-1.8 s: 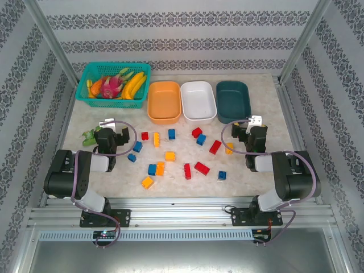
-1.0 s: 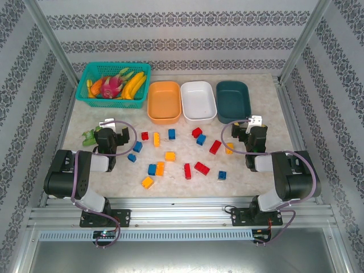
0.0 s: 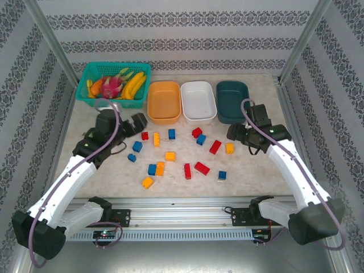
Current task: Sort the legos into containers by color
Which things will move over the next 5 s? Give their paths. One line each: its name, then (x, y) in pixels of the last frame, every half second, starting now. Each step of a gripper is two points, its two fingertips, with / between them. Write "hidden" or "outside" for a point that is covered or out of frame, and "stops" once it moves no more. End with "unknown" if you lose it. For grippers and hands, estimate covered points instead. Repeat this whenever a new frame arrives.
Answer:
yellow lego brick: (229, 148) (229, 148) (229, 148) (230, 143) (233, 117) (231, 107) stops
robot's left gripper: (124, 126)/(143, 118) (158, 139)/(178, 140) (179, 131)/(199, 135) (179, 130)/(200, 135) (188, 107)/(208, 109) (189, 100)/(209, 98) (179, 107)/(199, 105) (137, 128)/(154, 123) (137, 134)/(149, 132) (138, 135)/(149, 133) (139, 139)/(148, 137)
robot's right gripper: (232, 133)/(249, 139) (225, 151)/(239, 153) (225, 150)/(236, 152) (227, 147)/(233, 148) (233, 110)/(239, 111) (229, 106)/(234, 108) (226, 92)/(238, 94) (194, 119)/(207, 120) (180, 141)/(193, 141) stops

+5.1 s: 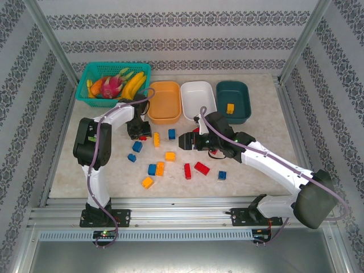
small red lego brick: (143, 136) (142, 134) (155, 111) (164, 105) (169, 110) hidden (169, 110) hidden hidden (169, 110) (169, 110)
blue lego brick: (222, 175) (222, 175) (222, 175) (222, 175) (222, 175) (222, 175) (222, 175) hidden hidden (200, 109) (199, 109)
robot's left gripper: (140, 139)/(148, 138) (139, 135)/(146, 134) (152, 104)/(158, 102) (162, 108)/(169, 107) (160, 106)/(172, 103) (164, 113)/(181, 113) (162, 147)/(177, 149) (163, 134)/(180, 134) (158, 109)/(174, 103) (160, 103)/(175, 97) (154, 109)/(170, 103)
robot's right gripper: (179, 142)/(191, 142) (183, 137)/(195, 137) (194, 111)/(207, 115) (203, 107)/(218, 117) (219, 136)/(234, 146) (217, 174)/(231, 179) (217, 176)/(227, 179) (214, 155)/(220, 156) (197, 109)/(203, 110) (196, 109)/(203, 111) (195, 93)/(206, 95)

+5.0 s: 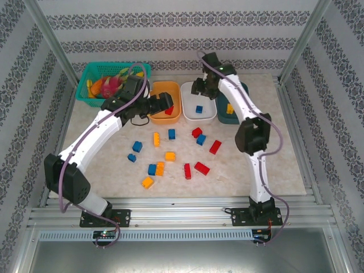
long red lego brick: (215, 147) (215, 147) (215, 147) (215, 147) (215, 147) (211, 142) (186, 117) (176, 116) (165, 115) (158, 115) (158, 115)
robot's left gripper: (155, 109)/(171, 103) (139, 132)/(155, 126) (138, 150)/(154, 146) (146, 151)/(161, 149) (159, 151)/(174, 151) (158, 148)/(174, 147) (140, 131)/(156, 125) (140, 127)/(154, 119) (142, 125)/(156, 116) (141, 125)/(155, 117) (131, 138)/(146, 129)
robot's right gripper: (195, 93)/(206, 96) (182, 117)/(195, 117) (194, 134)/(207, 135) (208, 139)/(221, 143) (211, 146)/(223, 151) (213, 146)/(218, 148) (176, 115)/(182, 115) (160, 113)/(165, 112) (159, 116)/(164, 116) (155, 112)/(165, 112) (174, 92)/(186, 92)

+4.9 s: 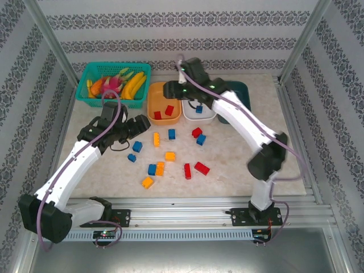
small blue lego brick: (132, 158) (132, 158) (132, 158) (132, 158) hidden hidden hidden (196, 117) stops
robot's left gripper: (133, 133)/(148, 124) (124, 158)/(139, 150) (125, 164)/(139, 158) (128, 161)/(136, 156) (129, 157)/(133, 154) (160, 118)/(164, 116) (191, 107)/(195, 106) (191, 113)/(197, 112) (190, 104)/(200, 101) (146, 124)/(163, 118) (126, 159)/(143, 154)
robot's right gripper: (166, 91)/(178, 91) (182, 136)/(193, 135) (178, 149)/(189, 147) (174, 149)/(186, 147) (176, 146)/(188, 144) (205, 114)/(217, 119) (217, 107)/(229, 116) (221, 109)/(232, 118) (216, 112)/(229, 118) (178, 142)/(194, 141) (165, 150)/(181, 152)

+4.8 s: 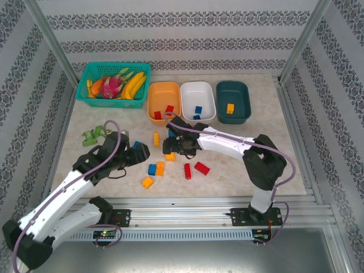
yellow lego brick: (170, 156) (170, 156) (171, 155) hidden (229, 116) (227, 116) (225, 116) (225, 116) hidden hidden hidden
long red lego brick: (187, 171) (187, 171) (187, 171) (187, 171) (187, 171) (187, 171) (187, 171) (187, 171) (179, 148) (172, 125) (167, 105)
robot's left gripper: (130, 157)/(147, 151) (126, 161)/(143, 155) (130, 161)/(145, 156) (163, 132)/(178, 128) (184, 119)/(199, 115) (186, 116)/(200, 113) (185, 140)/(199, 139) (183, 170)/(197, 170) (183, 173)/(190, 173) (177, 149)/(182, 148) (166, 105)/(171, 104)
robot's right gripper: (168, 150)/(185, 151) (164, 154)/(178, 156) (168, 153)/(176, 154) (222, 111)/(229, 113) (227, 110)/(234, 112) (223, 114)/(234, 117) (221, 105)/(234, 108) (215, 156)/(229, 159) (213, 161)/(226, 164) (210, 152)/(222, 155) (192, 122)/(203, 128)

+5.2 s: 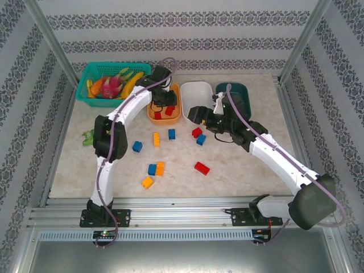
long red lego brick: (171, 103) (173, 109) (173, 113) stops
blue lego brick: (137, 147) (137, 147) (137, 147) (137, 147) (137, 147) (137, 147) (137, 147) (164, 123) (187, 104) (192, 109) (194, 114)
robot's left gripper: (170, 104)/(174, 103) (172, 110)/(176, 109) (169, 112)/(178, 112) (153, 100)/(166, 97) (126, 149)/(141, 143) (127, 146)/(143, 147) (135, 146)/(140, 147) (149, 119)/(155, 118) (186, 103)/(191, 103) (189, 107)/(194, 106) (189, 102)/(200, 100)
robot's right gripper: (188, 115)/(200, 121) (188, 114)/(199, 121) (188, 115)/(199, 122) (184, 116)/(197, 120) (170, 137)/(184, 135) (171, 139)/(185, 136) (173, 137)/(187, 135) (198, 114)/(212, 118) (217, 101)/(229, 111) (215, 105)/(226, 115) (213, 106)/(224, 115)

